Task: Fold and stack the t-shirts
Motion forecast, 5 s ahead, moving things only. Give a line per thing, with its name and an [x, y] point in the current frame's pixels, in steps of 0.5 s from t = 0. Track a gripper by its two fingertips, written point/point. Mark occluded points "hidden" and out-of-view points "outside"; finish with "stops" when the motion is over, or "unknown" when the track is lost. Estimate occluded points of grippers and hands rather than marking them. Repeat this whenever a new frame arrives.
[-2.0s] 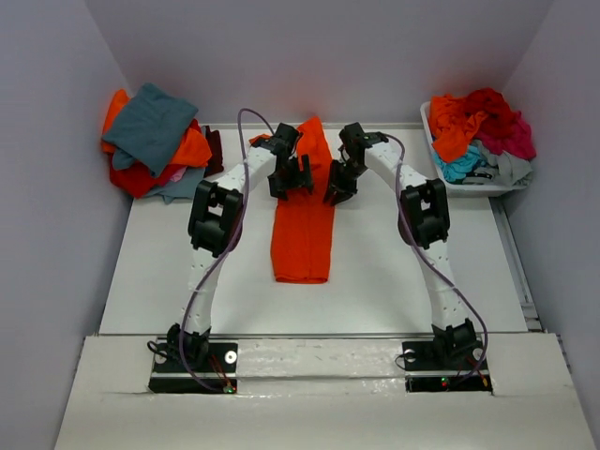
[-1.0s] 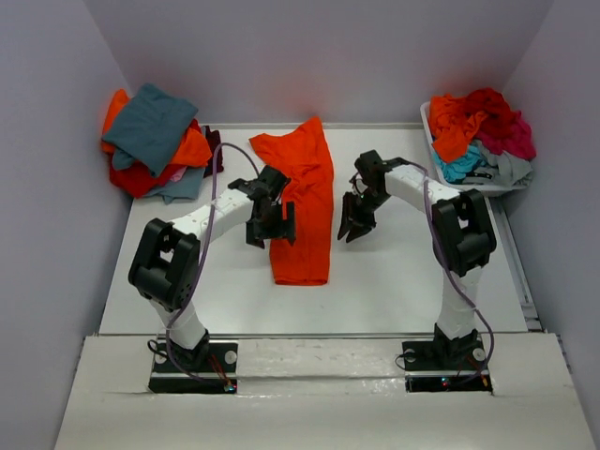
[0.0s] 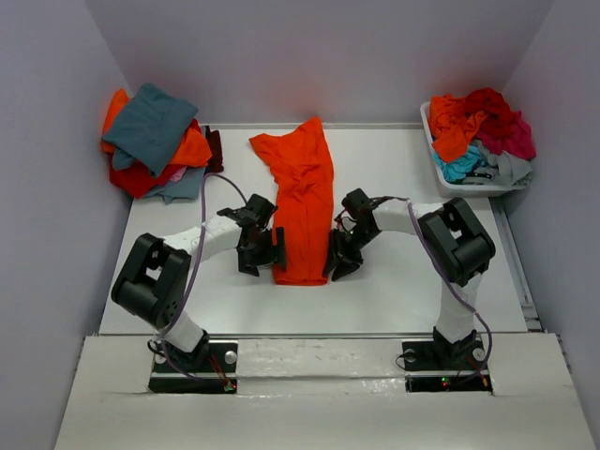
orange t-shirt: [301, 202] [301, 202] [301, 202] [300, 200] [300, 198] [299, 195] [298, 193] [298, 192] stops
robot's left gripper: [259, 273]/[285, 269] [264, 270]/[290, 265] [267, 268]/[292, 263] [268, 267]/[294, 263] [268, 267]/[294, 264] [271, 268]/[296, 268] [274, 270]/[299, 270] [268, 266]/[294, 266] [259, 263]/[286, 262] [263, 270]/[289, 268] [262, 270]/[288, 269]
robot's right gripper: [323, 276]/[331, 279] [317, 278]/[323, 281] [317, 275]/[322, 277] [309, 275]/[323, 283] [300, 271]/[312, 277] [298, 267]/[307, 272] [300, 267]/[301, 268] [302, 263]/[302, 263] [300, 254]/[300, 255] [295, 245]/[295, 245] [297, 249]/[297, 249]

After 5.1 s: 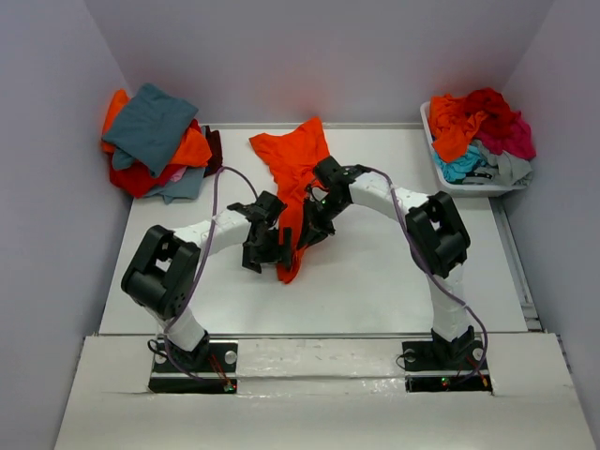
orange t-shirt: [297, 188] [299, 198] [301, 202] stops
robot's left gripper: [261, 270]/[288, 269] [259, 272]/[285, 272] [252, 278]/[279, 280] [255, 275]/[282, 276] [266, 266]/[290, 263] [275, 278]/[294, 270] [279, 286]/[295, 275] [276, 282]/[292, 269] [279, 280]/[290, 270] [277, 281]/[284, 274] [278, 280]/[282, 275]
robot's right gripper: [298, 249]/[298, 250] [306, 258]/[319, 262] [320, 276]/[333, 279] [323, 283]/[337, 287] [327, 278]/[340, 284] [325, 276]/[336, 283] [320, 271]/[329, 279] stops

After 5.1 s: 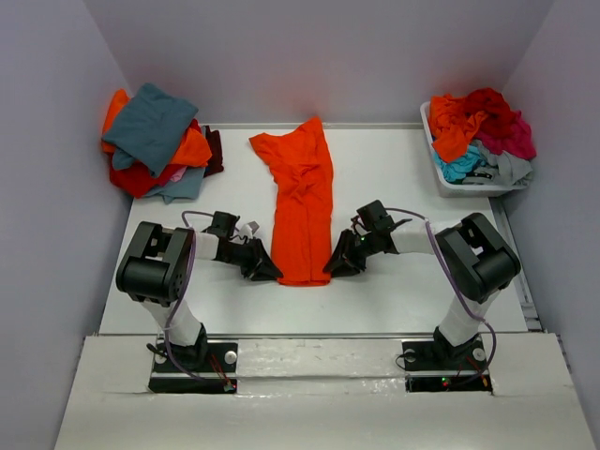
orange t-shirt: [301, 202] [301, 202] [301, 202] [301, 203] [301, 206] [300, 212] [300, 220] [301, 226] [300, 218] [299, 205] [299, 202]
robot's left gripper: [279, 277]/[282, 274] [280, 275]/[281, 274] [280, 277]/[280, 276] [280, 277]/[280, 277] [274, 279]/[274, 279] [282, 287]/[283, 286] [280, 289]/[280, 289] [276, 299]/[276, 299] [284, 274]/[285, 274] [286, 238]/[286, 238] [286, 218]/[286, 217]
robot's right gripper: [323, 270]/[329, 275] [325, 273]/[328, 275] [321, 271]/[324, 274] [322, 273]/[322, 273] [327, 276]/[327, 276] [321, 284]/[321, 284] [324, 287]/[324, 287] [328, 298]/[328, 298] [319, 280]/[319, 280] [313, 244]/[313, 244] [314, 222]/[314, 222]

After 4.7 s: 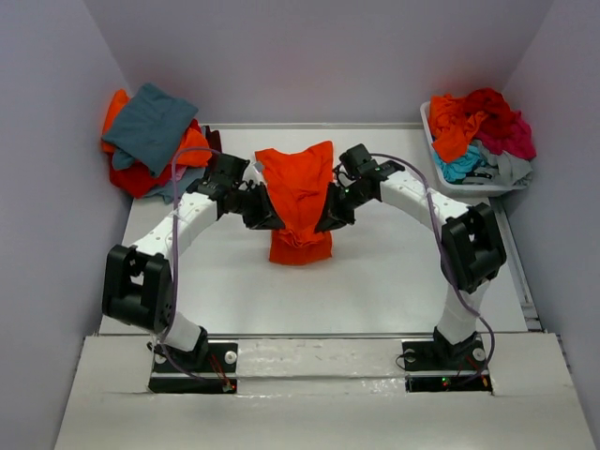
robot's left gripper: [284, 226]/[284, 226] [285, 212]/[285, 212] [281, 200]/[281, 200] [281, 204]/[282, 204] [272, 207]/[289, 198] [268, 205]/[286, 195] [270, 208]/[289, 199] [273, 246]/[293, 237] [268, 249]/[288, 240] [268, 253]/[286, 241] [271, 255]/[287, 242]
robot's right gripper: [315, 232]/[315, 232] [316, 216]/[316, 216] [318, 207]/[318, 207] [318, 209]/[318, 209] [314, 206]/[323, 212] [314, 203]/[324, 209] [320, 212]/[330, 219] [328, 241]/[339, 248] [326, 244]/[336, 251] stops

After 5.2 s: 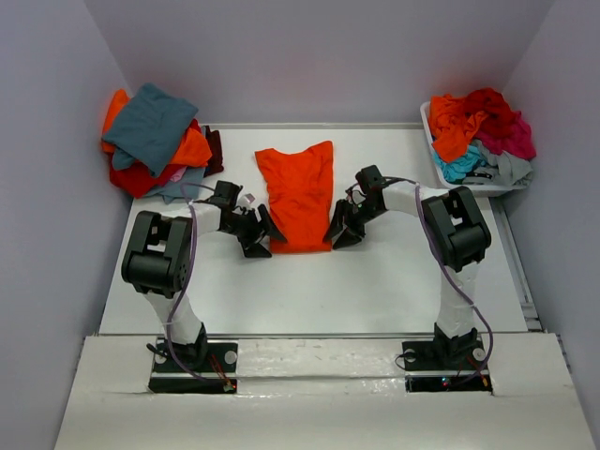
robot's left gripper: [271, 254]/[286, 240] [271, 252]/[284, 238] [276, 251]/[280, 246] [277, 249]/[278, 248] [275, 248]/[275, 248] [274, 249]/[274, 249] [273, 250]/[273, 250] [263, 256]/[277, 244] [265, 254]/[280, 242] stops

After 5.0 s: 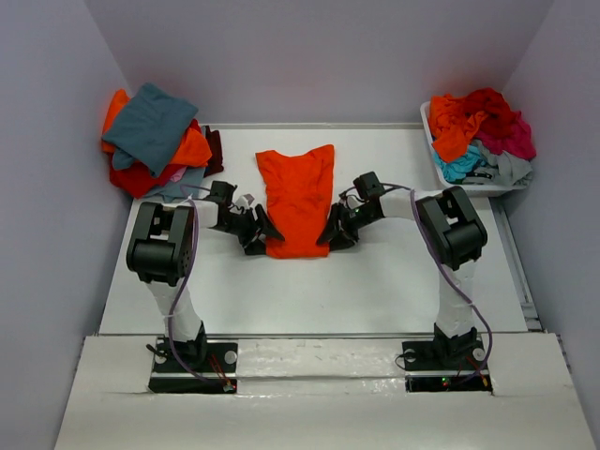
orange t-shirt: [297, 202] [297, 205] [296, 208] [293, 215] [291, 219] [291, 219] [291, 219] [291, 220] [296, 227] [297, 234] [297, 240]
robot's left gripper: [272, 253]/[284, 240] [278, 257]/[280, 254] [275, 258]/[276, 258] [267, 261]/[268, 261] [267, 269]/[267, 269] [266, 271]/[267, 270] [267, 271]/[268, 270] [267, 271]/[267, 270] [267, 274]/[268, 274] stops
robot's right gripper: [317, 244]/[325, 250] [316, 248]/[322, 254] [323, 256]/[326, 258] [330, 260]/[331, 261] [321, 265]/[331, 270] [315, 268]/[324, 274] [308, 266]/[316, 271] [309, 270]/[310, 271] [315, 279]/[316, 279] [318, 283]/[319, 284] [318, 288]/[320, 288]

